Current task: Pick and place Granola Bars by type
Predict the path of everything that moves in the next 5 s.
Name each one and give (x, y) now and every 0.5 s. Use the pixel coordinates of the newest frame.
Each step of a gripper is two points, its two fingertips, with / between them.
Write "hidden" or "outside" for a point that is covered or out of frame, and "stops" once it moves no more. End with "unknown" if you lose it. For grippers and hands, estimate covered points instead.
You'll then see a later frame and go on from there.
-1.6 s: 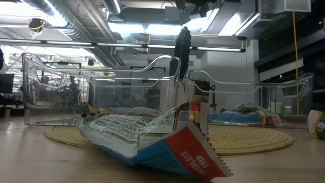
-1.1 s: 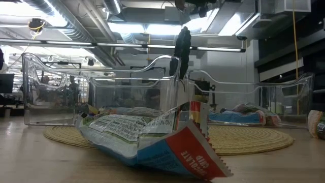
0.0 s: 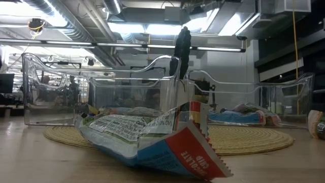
purple and green granola bar: hidden hidden (92, 23) (72, 60) (78, 82) (92, 107) (95, 113) stops
robot's left gripper: outside outside (115, 0)/outside (93, 53)/(93, 52) (99, 73)/(100, 72) (99, 77)/(100, 70) (127, 18)/(123, 4) outside outside outside (104, 66)/(70, 48)
robot's right gripper: outside/(214, 1) outside outside outside outside outside outside/(224, 0) outside/(232, 5) outside outside outside

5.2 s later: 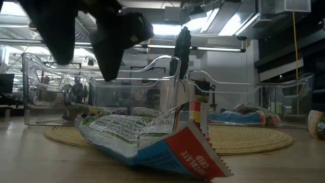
blue chocolate chip granola bar: (151, 139) (152, 140) (156, 141) (156, 141) (159, 118) (163, 89) (166, 61) hidden hidden (179, 2) (188, 5)
robot's left gripper: (110, 82)/(73, 68) (117, 121)/(82, 125) (130, 106)/(115, 108) (132, 93)/(117, 92) (146, 108)/(108, 114) (142, 129)/(109, 140) (127, 111)/(125, 111) (177, 4)/(177, 3) outside (178, 4)/(178, 4) (175, 11)/(176, 11)

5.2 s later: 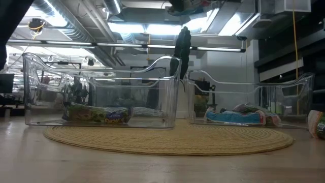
blue chocolate chip granola bar: (192, 6) (193, 7) (197, 5) (198, 4) (208, 5) (217, 6) (226, 7) (221, 35) (215, 63) (213, 81) (213, 86)
robot's left gripper: (179, 12)/(179, 12) (181, 14)/(181, 14) (187, 10)/(188, 10) (186, 10)/(187, 10) (181, 4)/(182, 4) outside outside stops
robot's right gripper: outside outside/(199, 1) (200, 1)/(200, 6) (200, 2)/(200, 4) (200, 3)/(200, 4) (215, 3)/(215, 4) (234, 2)/(233, 4) (225, 32)/(224, 33) (218, 64)/(216, 64) (214, 76)/(213, 76) (216, 82)/(215, 82)

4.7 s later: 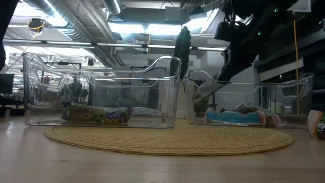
blue chocolate chip granola bar: (213, 85) (212, 86) (226, 101) (230, 105) stops
robot's right gripper: (216, 81)/(215, 81) (215, 82)/(214, 82) (216, 82)/(214, 82) (228, 58)/(222, 60) (285, 7)/(275, 18) outside/(302, 13) (319, 41)/(309, 53) (320, 70)/(322, 88) (322, 108)/outside (313, 123)/(318, 128) (310, 124)/(312, 126)

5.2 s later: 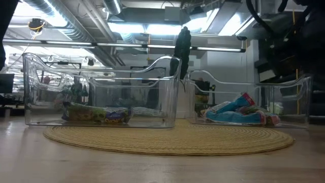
orange and green granola bar: hidden hidden (300, 21) (265, 14) (240, 8) (233, 6) (231, 4) (225, 2) (208, 3) (204, 4) (203, 4)
robot's right gripper: outside outside (279, 18)/(279, 19) outside outside outside outside outside outside stops

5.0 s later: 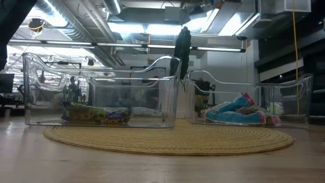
orange and green granola bar: (203, 4) (202, 3) (200, 2) (197, 1) (193, 1) hidden (144, 16) (142, 38) (139, 75) (136, 111) (136, 111)
robot's left gripper: outside outside outside outside outside outside (148, 6)/(148, 6) (143, 48)/(143, 48) (136, 81)/(136, 81) (139, 75)/(141, 74) (147, 36)/(148, 35)
robot's right gripper: outside outside outside outside outside outside outside (229, 5)/(228, 6) (232, 6)/(230, 8) (238, 8)/(236, 9) outside

